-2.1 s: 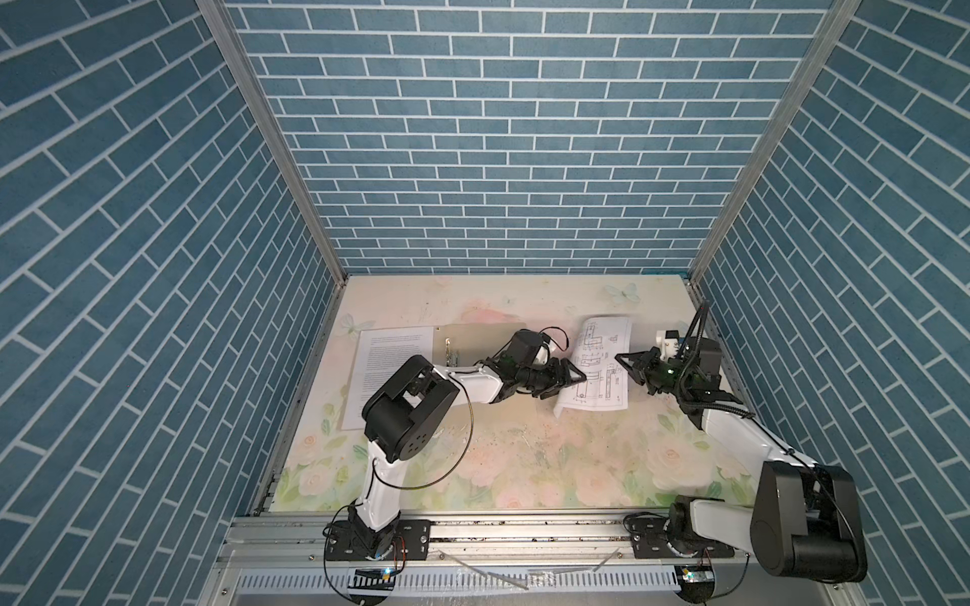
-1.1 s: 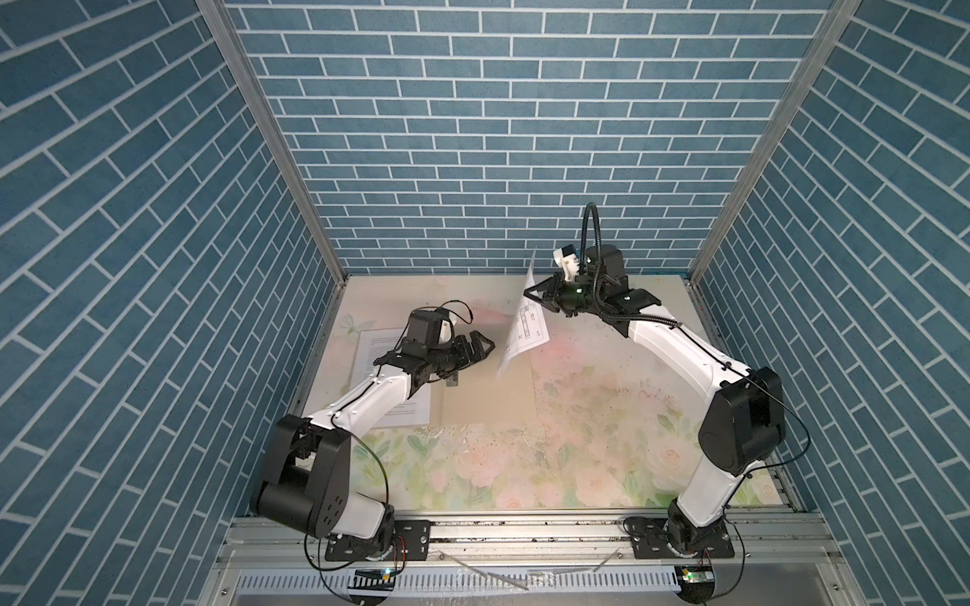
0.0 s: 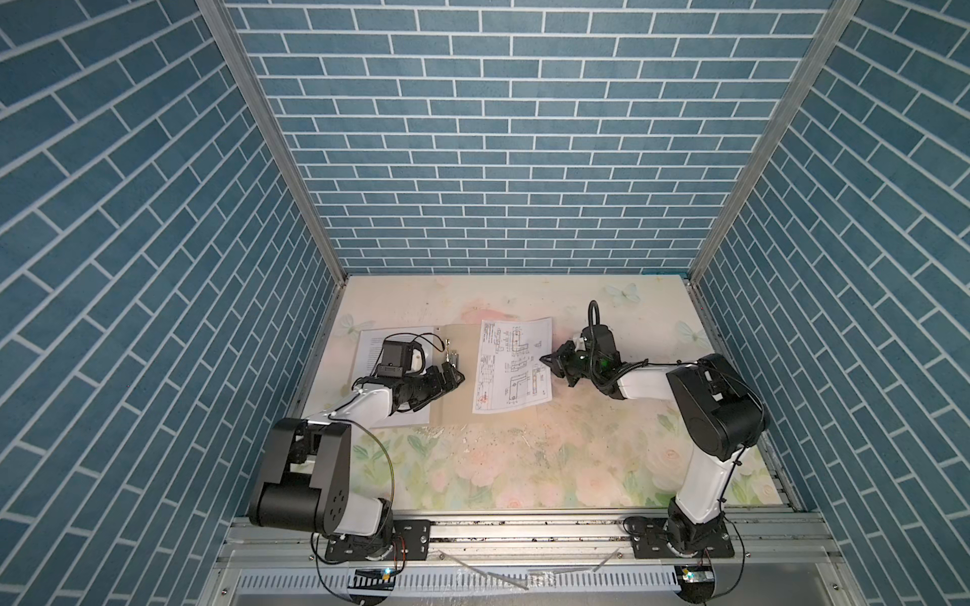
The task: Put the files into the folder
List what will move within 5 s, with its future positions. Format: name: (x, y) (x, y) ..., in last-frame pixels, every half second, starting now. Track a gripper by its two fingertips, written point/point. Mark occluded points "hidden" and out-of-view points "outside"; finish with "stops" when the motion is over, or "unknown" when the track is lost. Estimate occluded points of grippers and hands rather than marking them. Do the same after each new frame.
technical drawing sheet: (512, 364) (503, 354) (497, 348) (492, 357) (488, 359) (489, 358) (492, 364) stops
robot's right gripper: (541, 359)/(541, 359) (532, 347)/(532, 347) (522, 337)/(522, 337) (514, 345)/(514, 345) (512, 346)/(512, 346) (512, 346)/(512, 346) (515, 354)/(515, 354) (516, 357)/(517, 360) stops

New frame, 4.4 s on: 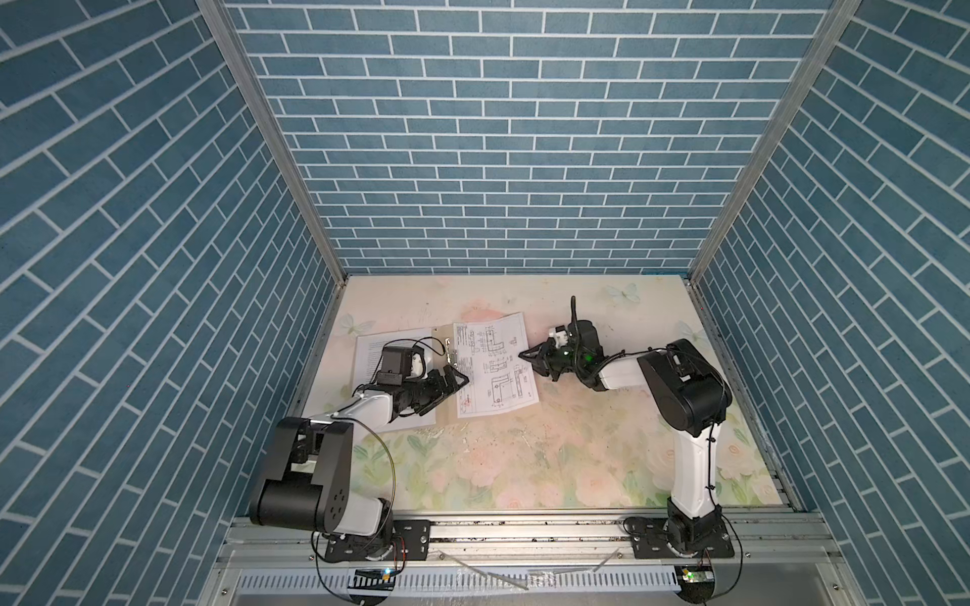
technical drawing sheet: (496, 365) (495, 365) (494, 365) (494, 365) (494, 366) (494, 367) (494, 367) (500, 367) (521, 370) (531, 371) (532, 371)
tan folder with metal clip: (443, 373) (443, 373) (443, 373) (443, 373) (443, 373) (443, 373) (443, 373) (449, 373) (469, 377) (481, 379) (482, 379)
printed text sheet: (393, 379) (393, 379) (393, 379) (393, 379) (393, 380) (393, 380) (393, 380) (399, 380) (419, 385) (431, 388) (432, 388)
robot's left gripper: (444, 397)/(468, 380) (444, 397)/(468, 380) (444, 397)/(468, 380) (444, 397)/(468, 380) (443, 392)/(467, 376) (442, 377)/(467, 362) (444, 376)/(469, 361) (455, 371)/(481, 358) (479, 377)/(506, 366) (486, 378)/(513, 367) (474, 360)/(501, 349)
robot's right gripper: (519, 355)/(521, 360) (519, 359)/(521, 364) (517, 356)/(520, 360) (517, 360)/(523, 368) (521, 359)/(532, 369) (525, 355)/(537, 364) (530, 352)/(542, 359) (537, 358)/(551, 364) (557, 366)/(572, 373) (573, 369)/(589, 378) (577, 370)/(592, 378)

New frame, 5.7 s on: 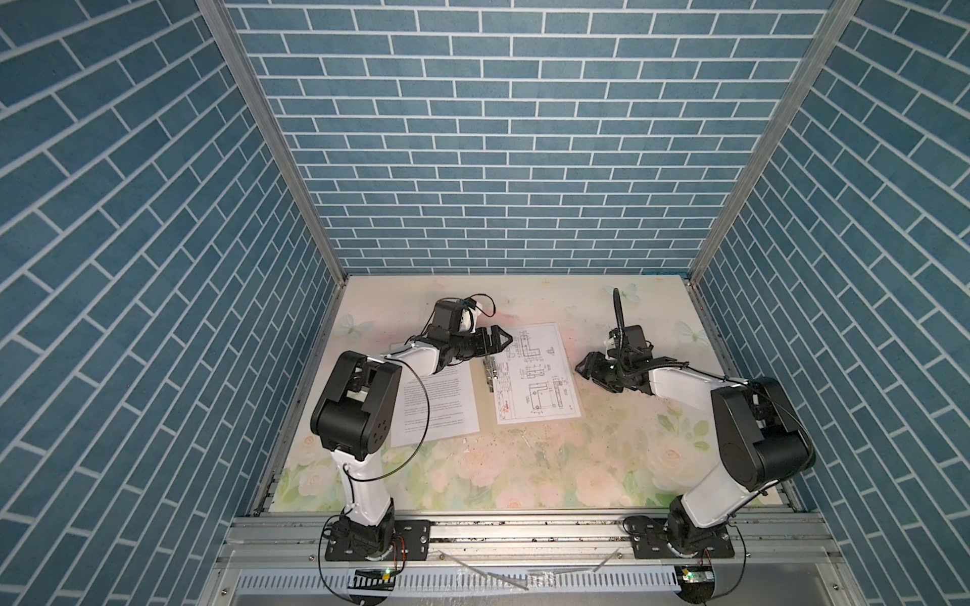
robot's left gripper: (487, 345)/(511, 338) (494, 348)/(515, 342) (485, 355)/(506, 349) (482, 365)/(490, 362) stops
robot's right gripper: (577, 368)/(593, 377) (577, 369)/(592, 377) (576, 370)/(589, 378) (555, 357)/(564, 364) (538, 354)/(547, 361) (514, 356)/(522, 363) (496, 362)/(502, 369) (487, 368)/(492, 373) stops

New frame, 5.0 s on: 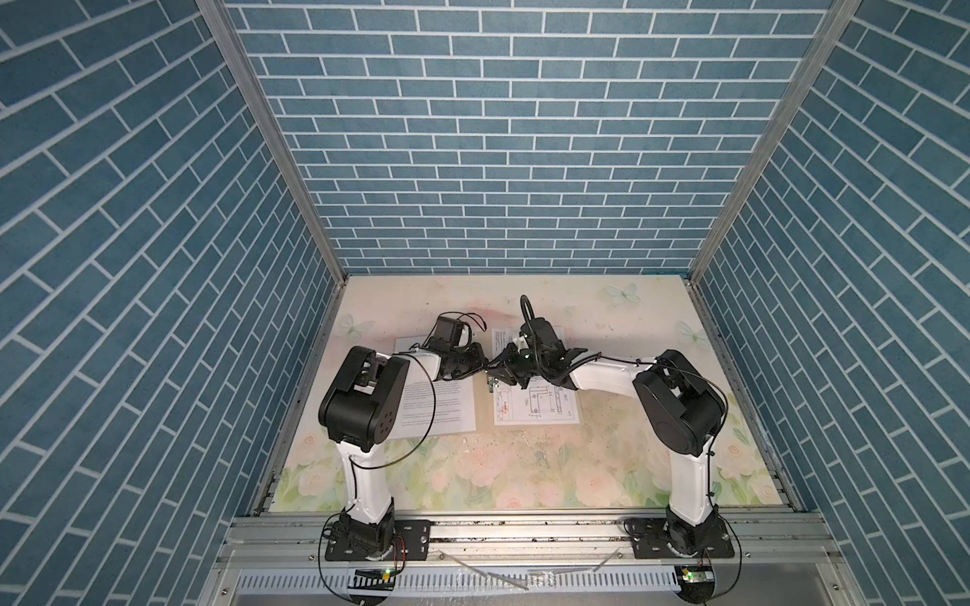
robot's right gripper: (484, 368)/(488, 372) (487, 376)/(491, 382) (487, 369)/(490, 376) (488, 370)/(490, 376) (488, 371)/(490, 376) (488, 373)/(490, 378) (488, 373)/(489, 378) (486, 374)/(488, 377) (486, 379)/(486, 379) (489, 385)/(489, 385) (497, 393)/(497, 393)

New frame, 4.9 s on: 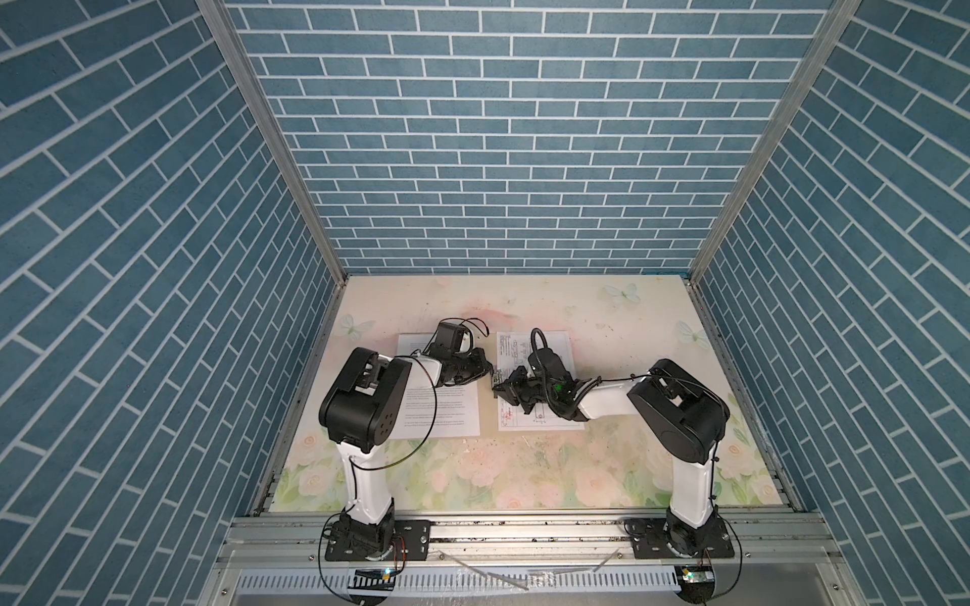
robot's left gripper: (490, 368)/(491, 367) (493, 370)/(494, 369) (494, 370)/(495, 369) (495, 370)/(496, 369) (496, 369)/(497, 369) (494, 368)/(495, 367) (497, 369)/(498, 369) (502, 372)/(506, 369) (477, 379)/(507, 365) (410, 394)/(447, 384) (390, 419)/(425, 404)
robot's right gripper: (495, 391)/(495, 391) (503, 398)/(503, 398) (506, 400)/(506, 400) (506, 401)/(506, 401) (501, 401)/(502, 402) (493, 392)/(497, 396) (501, 390)/(509, 398) (547, 375)/(558, 384) (589, 375)/(614, 388) (578, 375)/(598, 386) (576, 374)/(594, 384)

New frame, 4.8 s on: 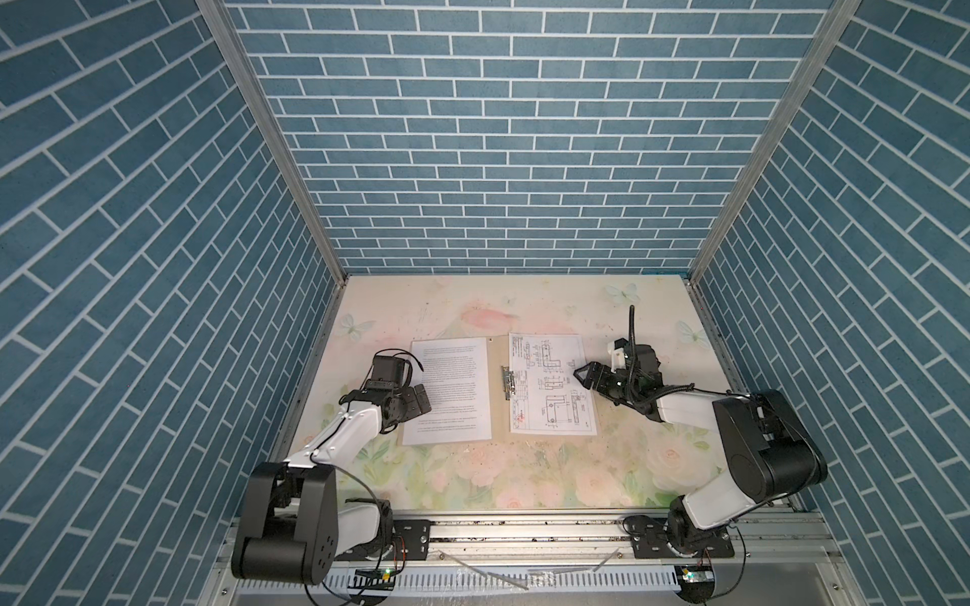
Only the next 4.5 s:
printed text sheet: (449, 389) (449, 389) (450, 389) (455, 392) (456, 389) (452, 383) (452, 382) (453, 383) (460, 377) (484, 372)
robot's left gripper: (388, 418)/(424, 403) (397, 407)/(430, 392) (406, 401)/(438, 387) (411, 405)/(439, 390) (416, 395)/(441, 378) (431, 392)/(451, 376) (430, 389)/(453, 373) (427, 387)/(454, 370) (441, 381)/(470, 368) (482, 367)/(517, 363)

